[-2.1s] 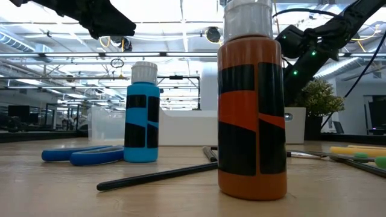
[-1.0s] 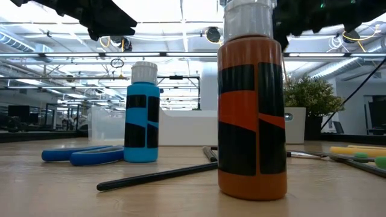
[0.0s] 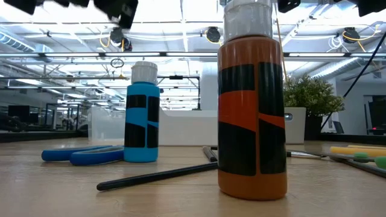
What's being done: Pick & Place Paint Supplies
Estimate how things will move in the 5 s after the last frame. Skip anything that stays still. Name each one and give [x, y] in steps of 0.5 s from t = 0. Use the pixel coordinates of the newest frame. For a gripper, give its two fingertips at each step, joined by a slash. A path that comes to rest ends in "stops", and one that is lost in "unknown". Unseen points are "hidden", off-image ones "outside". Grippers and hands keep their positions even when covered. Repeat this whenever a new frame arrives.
blue paint bottle: [142, 113] [142, 113] [142, 113] [142, 113] [161, 113] [173, 113] [173, 113] [173, 113] [174, 111] [186, 92] [211, 56]
robot's left gripper: outside [181, 15]/outside [129, 69]/[115, 49] [123, 107]/[110, 99] [150, 125]/[142, 123] [156, 120]/[147, 112] [175, 127]/[162, 128] [194, 128]/[188, 130] [187, 141]/[179, 149] [196, 117]/[195, 116] [228, 72]/[230, 71]
robot's right gripper: outside outside outside outside outside outside outside outside outside outside [242, 2]/[234, 16]

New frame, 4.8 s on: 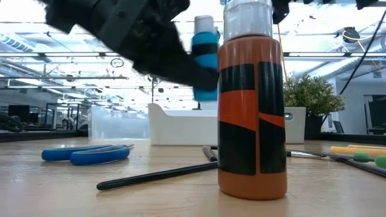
blue paint bottle: [206, 59] [220, 52] [220, 53] [219, 45] hidden hidden hidden hidden hidden hidden hidden
robot's left gripper: [217, 84]/[218, 83] [226, 76]/[229, 75] [227, 75]/[229, 74] [224, 66]/[228, 63] [212, 39]/[217, 30] [210, 43]/[215, 35] [210, 46]/[215, 38] [209, 48]/[213, 41] [209, 49]/[213, 41] [208, 49]/[213, 41] [189, 27]/[189, 15]
robot's right gripper: outside [224, 21]/[216, 30] [219, 27]/[214, 34] [222, 26]/[219, 31] [248, 28]/[247, 32] [272, 65]/[275, 66] [258, 88]/[260, 89] [255, 107]/[257, 107] [253, 107]/[256, 108] [249, 92]/[255, 95] [250, 38]/[249, 48]

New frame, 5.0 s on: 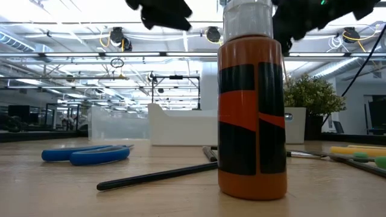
robot's left gripper: [189, 27]/[189, 15] [145, 23]/[142, 9] [139, 37]/[136, 22] [137, 35]/[133, 19] stops
robot's right gripper: [250, 38]/[249, 48] outside outside outside outside outside outside/[224, 40] [260, 31]/[218, 61] [242, 48]/[211, 71] [243, 47]/[211, 70] [242, 40]/[211, 66]

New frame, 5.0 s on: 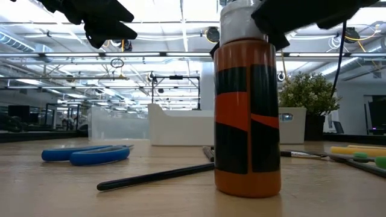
brown paint bottle: [247, 104] [249, 104] [253, 103] [262, 34] [269, 15] [281, 57] [283, 98] [285, 112] [286, 119] stops
robot's right gripper: [242, 40]/[211, 66] [254, 15]/[216, 51] [249, 34]/[223, 55] outside outside/[265, 3] [283, 50]/[287, 51] [279, 93]/[283, 93] [285, 109]/[289, 108] [283, 104]/[288, 105] [276, 93]/[281, 94] [268, 48]/[267, 58]

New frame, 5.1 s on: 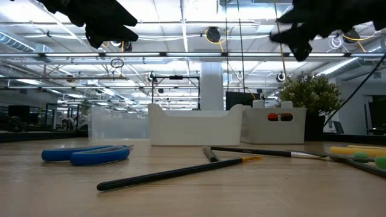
green-handled scissors: [362, 159] [362, 159] [362, 159] [379, 159] [380, 159] [380, 159] [380, 159] [376, 158] [371, 154] [359, 125] [353, 62]
dark-handled paintbrush: [365, 167] [365, 167] [365, 167] [368, 165] [369, 165] [369, 165] [368, 166] [366, 167] [363, 167] [361, 168] [358, 171]
robot's right gripper: [274, 25]/[269, 40] [351, 21]/[325, 44] [382, 153]/[354, 150] outside/[363, 168] [385, 99]/[356, 108] outside/[376, 166] outside/[367, 168] outside/[378, 190] [375, 190]/[370, 188] [338, 130]/[334, 130] [315, 56]/[311, 59]

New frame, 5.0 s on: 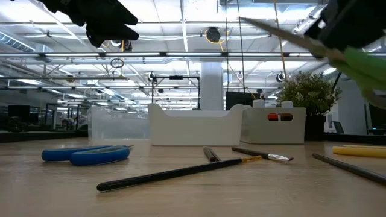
green-handled scissors: [353, 62] [265, 30] [218, 45] [203, 66] [198, 92] hidden hidden hidden hidden hidden hidden
robot's left gripper: [139, 36]/[137, 22] [143, 24]/[141, 7] outside [126, 8]/outside [124, 19]/[120, 7] [123, 21]/[119, 10] [122, 24]/[118, 13] [125, 23]/[122, 11] [124, 33]/[121, 20] [137, 42]/[136, 31] [137, 41]/[135, 30]
robot's right gripper: [315, 56]/[311, 59] [232, 13]/[230, 17] [197, 31]/[197, 34] [185, 51]/[186, 53] [187, 93]/[187, 93] [188, 98]/[190, 101] [194, 40]/[192, 51] outside outside/[310, 11] [360, 157]/[354, 150] [371, 176]/[367, 173]

